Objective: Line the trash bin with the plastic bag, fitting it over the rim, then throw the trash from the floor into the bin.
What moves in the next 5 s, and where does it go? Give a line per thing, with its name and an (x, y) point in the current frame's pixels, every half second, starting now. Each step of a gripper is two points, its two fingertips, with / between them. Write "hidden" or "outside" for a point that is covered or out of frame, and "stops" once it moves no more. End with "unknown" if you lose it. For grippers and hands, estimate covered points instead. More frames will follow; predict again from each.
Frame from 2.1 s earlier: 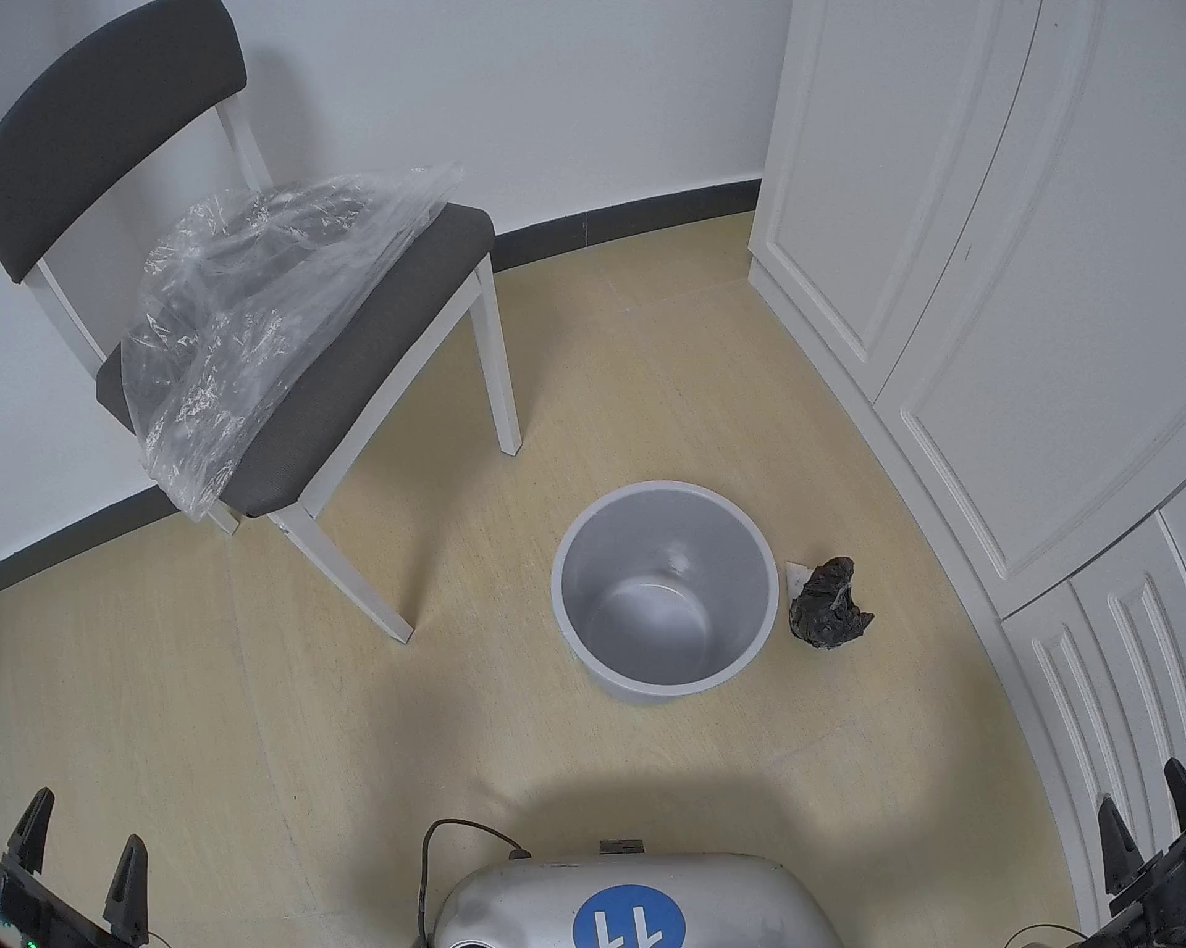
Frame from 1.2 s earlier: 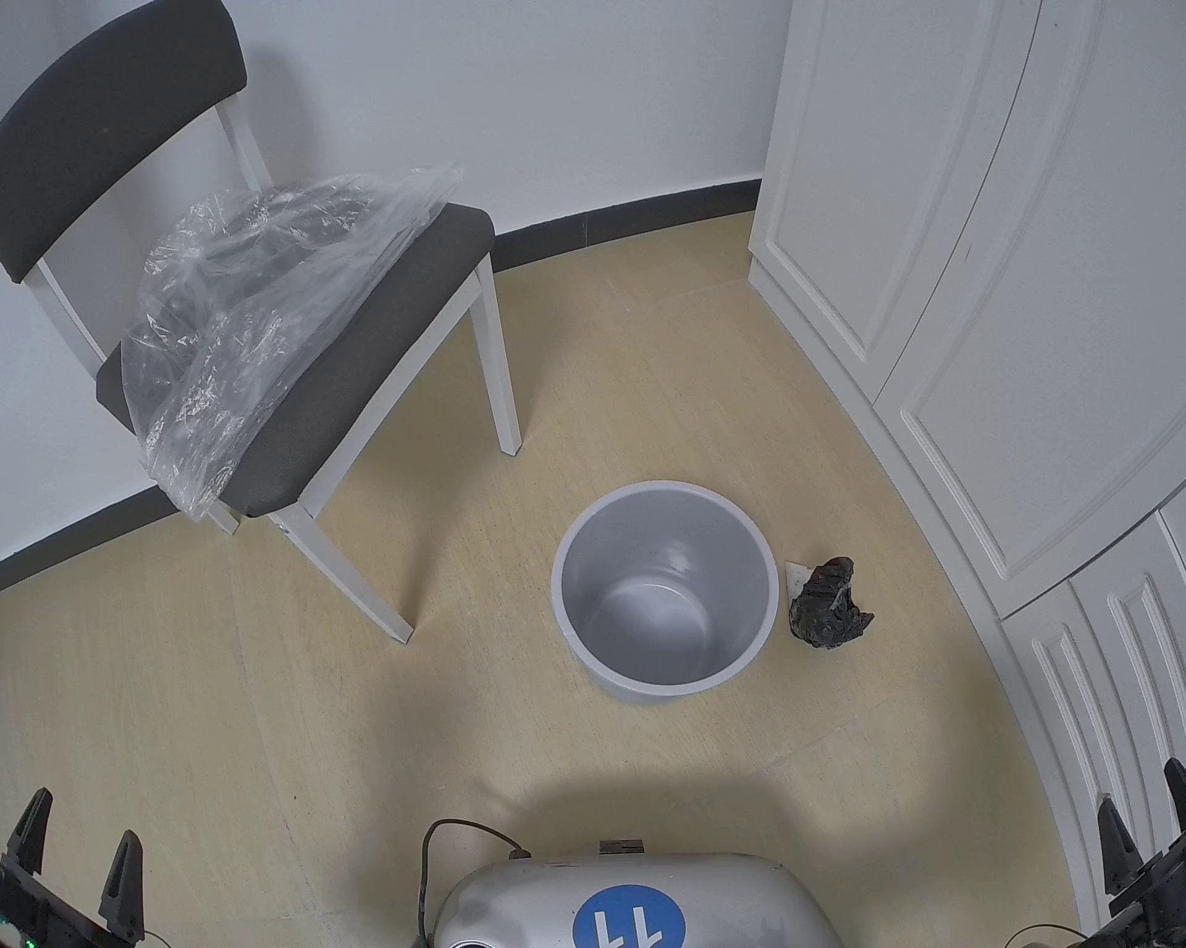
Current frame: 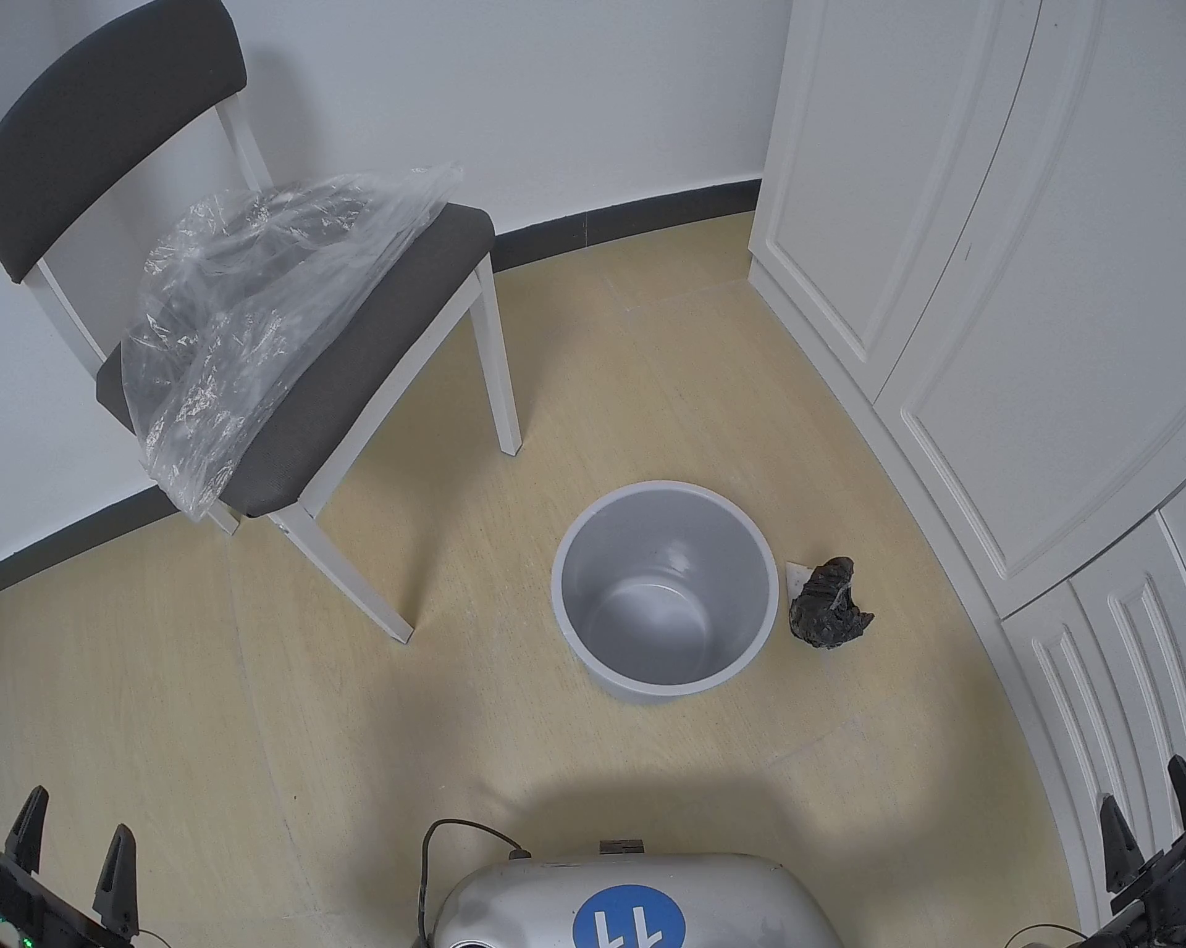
robot's left gripper: (47, 793)/(126, 828) outside/(63, 787) (20, 752)/(105, 809) (7, 638)/(90, 688) (55, 555)/(148, 593) (75, 518)/(169, 558) (108, 492)/(201, 522) (105, 466)/(197, 485) (44, 444)/(128, 449) (69, 439)/(155, 447) (81, 445)/(166, 455)
robot's right gripper: (1111, 800)/(1172, 761) (1120, 793)/(1181, 749) (1148, 734)/outside (1129, 535)/outside (1058, 400)/(1129, 421) (1074, 385)/(1144, 406) (1105, 364)/(1170, 388) (1114, 353)/(1176, 380) stops

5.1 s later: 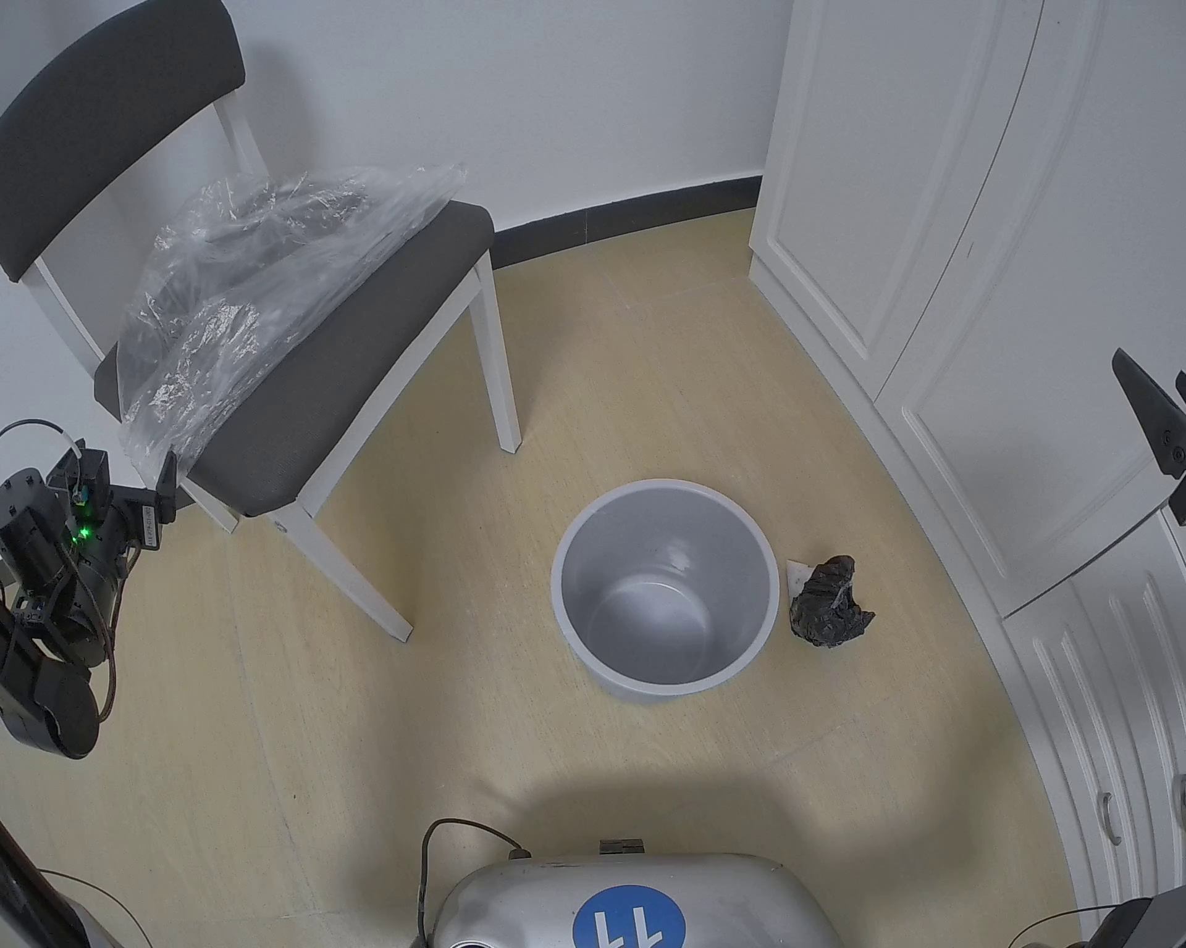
clear plastic bag: (254, 298) (252, 295) (249, 291) (246, 287) (244, 285) (242, 293) (239, 301) (241, 311) (259, 330) (284, 368) (311, 404)
robot's left gripper: (83, 450)/(168, 461) (82, 431)/(167, 439) (73, 422)/(156, 428) (58, 425)/(140, 429) (60, 402)/(142, 404) (69, 399)/(131, 400) (94, 431)/(99, 431) (95, 415)/(100, 414) (162, 376)/(168, 376) (202, 378)/(209, 379) (194, 373)/(200, 374)
robot's right gripper: (1122, 356)/(1181, 377) (1119, 358)/(1178, 378) (1130, 348)/(1185, 370) (1133, 349)/outside (1142, 346)/outside (1138, 350)/outside (1122, 370)/(1180, 384) (1071, 358)/(1140, 373) (929, 377)/(1002, 411) (833, 470)/(923, 480) (789, 519)/(886, 516)

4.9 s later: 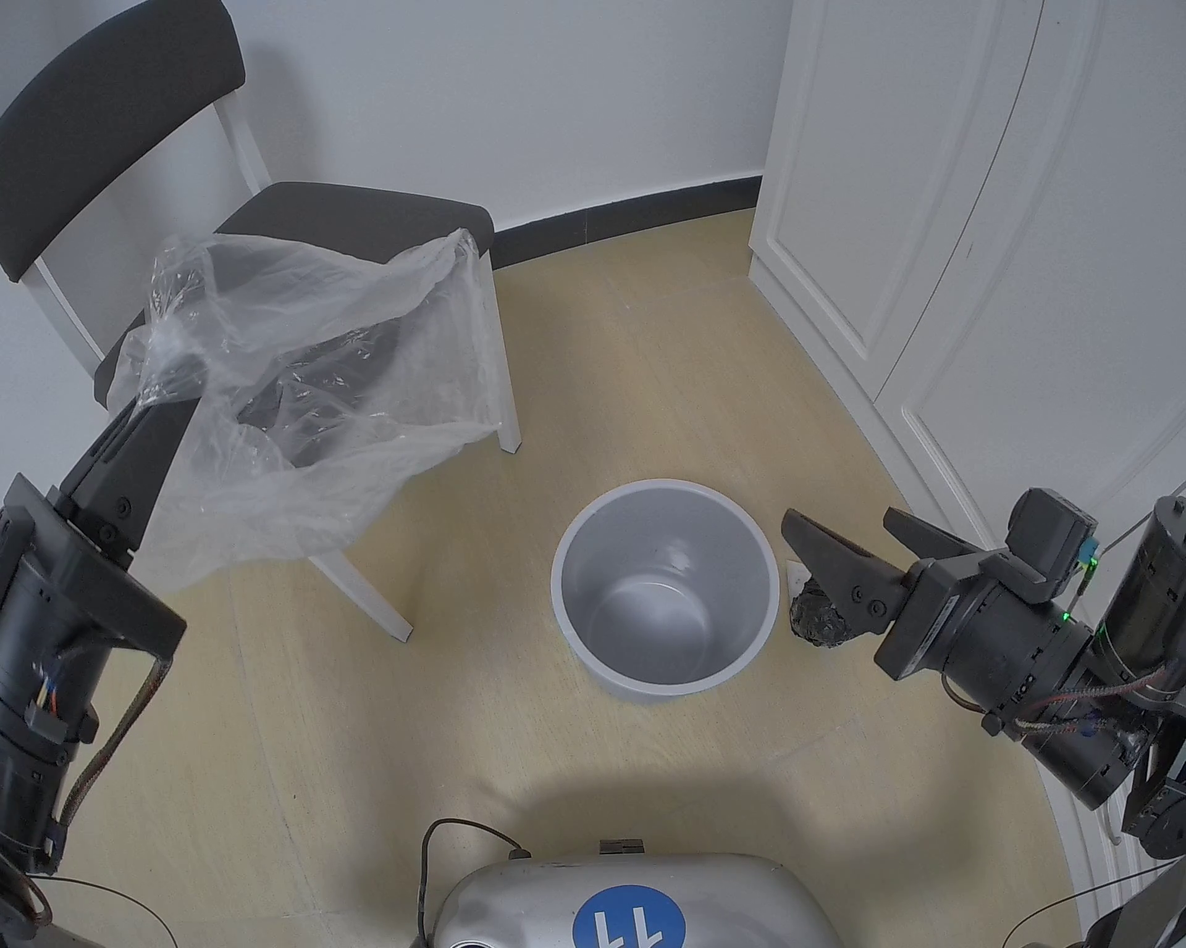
clear plastic bag: (306, 398) (330, 426) (341, 450) (359, 483) (373, 535) (375, 556) (358, 547) (351, 539) (356, 537) (367, 555) (388, 593)
robot's left gripper: (196, 374)/(202, 374) (206, 397)/(212, 398) (187, 378)/(190, 378) (180, 368)/(182, 368) (161, 354)/(162, 352) (165, 356)/(165, 354) (170, 361)/(171, 360) (169, 372)/(168, 372) (148, 376)/(146, 376) (144, 379)/(141, 379) (172, 442)/(169, 446)
robot's right gripper: (794, 518)/(889, 515) (787, 506)/(883, 507) (769, 529)/(866, 527) (757, 557)/(855, 548) (769, 524)/(856, 538) (717, 581)/(804, 595) (676, 668)/(765, 665) (679, 599)/(762, 615) (641, 613)/(718, 629) (670, 627)/(747, 632) (705, 711)/(782, 672)

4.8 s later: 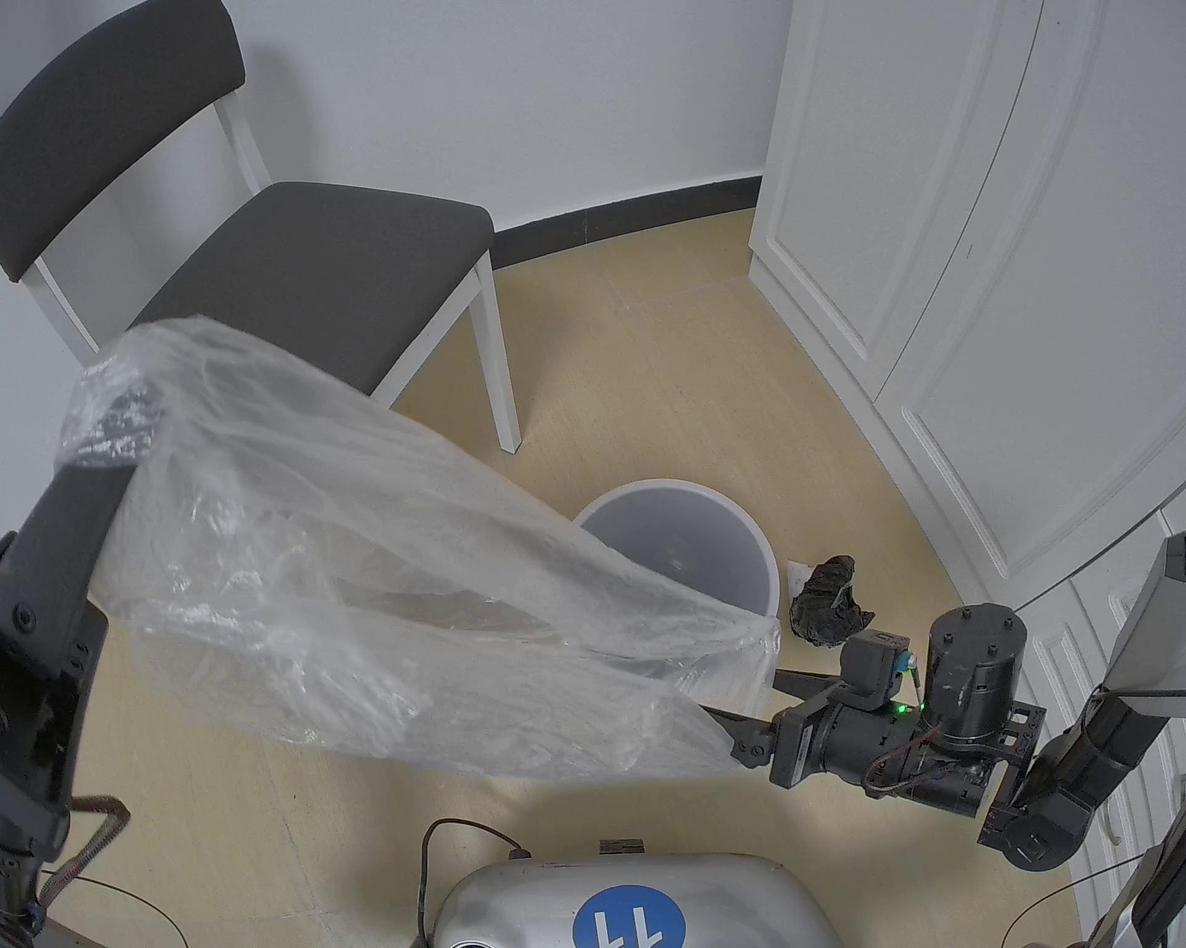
clear plastic bag: (384, 583) (395, 607) (398, 617) (392, 636) (385, 654) (381, 661) (380, 660) (383, 663) (385, 666) (411, 662) (476, 664)
robot's left gripper: (159, 410)/(157, 412) (181, 468)/(179, 472) (177, 493)/(174, 499) (153, 550)/(149, 560) (140, 537)/(135, 547) (136, 535)/(131, 545) (135, 536)/(130, 547) (135, 536)/(130, 546) (136, 536)/(131, 545) (164, 552)/(160, 562) (241, 573)/(242, 582)
robot's right gripper: (689, 708)/(767, 676) (727, 706)/(803, 662) (748, 679)/(821, 637) (750, 664)/(822, 624) (723, 701)/(797, 656) (706, 701)/(782, 655) (704, 709)/(782, 668) (704, 703)/(783, 660) (729, 691)/(766, 670) (756, 649)/(760, 647) (778, 615)/(783, 613)

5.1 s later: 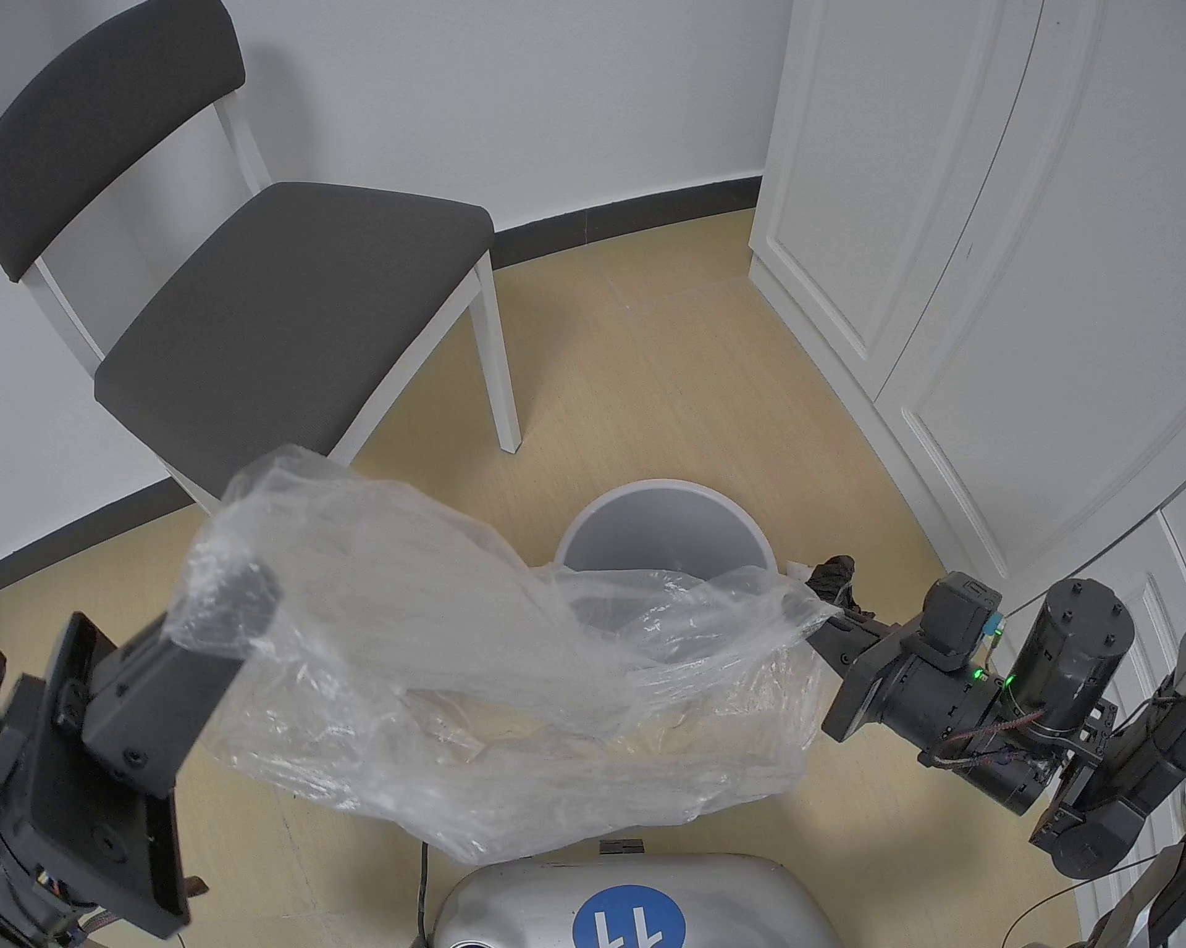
clear plastic bag: (491, 665) (576, 700) (617, 679) (646, 644) (655, 625) (650, 618) (646, 611) (655, 646) (667, 693) (695, 722) (698, 685)
robot's left gripper: (269, 587)/(270, 596) (354, 645)/(360, 652) (356, 689)/(363, 695) (331, 668)/(338, 673) (298, 634)/(305, 638) (275, 611)/(281, 614) (255, 589)/(261, 592) (261, 595)/(267, 599) (328, 684)/(334, 691) (452, 660)/(459, 666) (545, 590)/(552, 594)
robot's right gripper: (788, 604)/(793, 602) (831, 586)/(836, 584) (903, 516)/(909, 515) (960, 488)/(965, 486) (1003, 503)/(1008, 500) (1031, 525)/(1036, 522) (1040, 538)/(1045, 535) (1042, 543)/(1047, 540) (1008, 578)/(1013, 573) (954, 605)/(958, 600) (889, 601)/(894, 597)

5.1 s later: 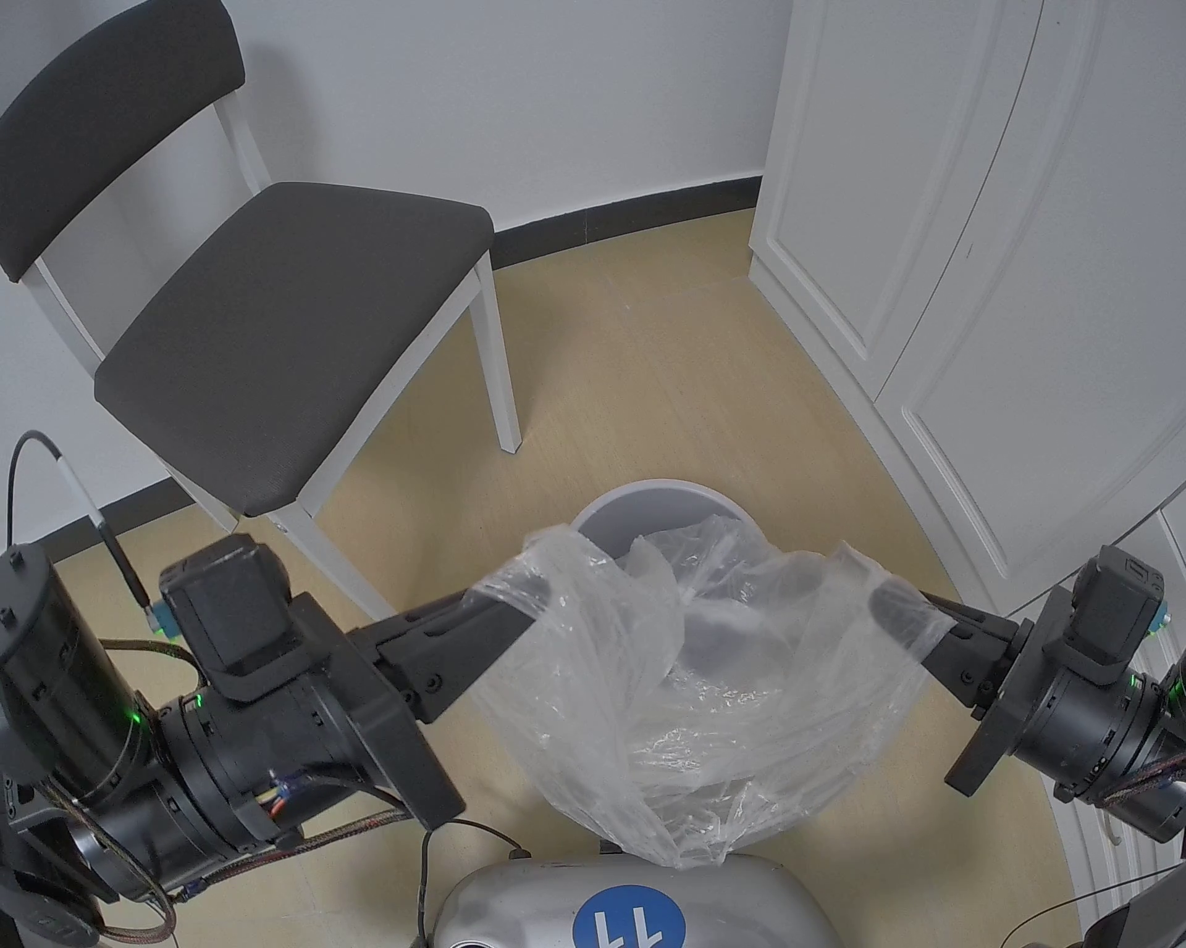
clear plastic bag: (699, 678) (713, 642) (705, 619) (698, 606) (704, 607) (713, 614) (723, 621) (726, 624) (707, 619) (692, 625) (682, 633)
robot's left gripper: (537, 589)/(544, 592) (596, 542)/(604, 544) (635, 510)/(642, 511) (635, 520)/(641, 520) (662, 515)/(667, 515) (689, 521)/(694, 521) (685, 518)/(689, 518) (692, 525)/(696, 525) (661, 515)/(665, 515) (608, 533)/(612, 532) (550, 558)/(554, 557)
robot's right gripper: (880, 601)/(884, 597) (864, 569)/(869, 566) (808, 510)/(813, 510) (780, 538)/(785, 538) (804, 530)/(808, 530) (824, 532)/(828, 532) (821, 539)/(825, 539) (799, 565)/(803, 565) (785, 562)/(790, 561) (786, 556)/(791, 556) (806, 543)/(810, 543)

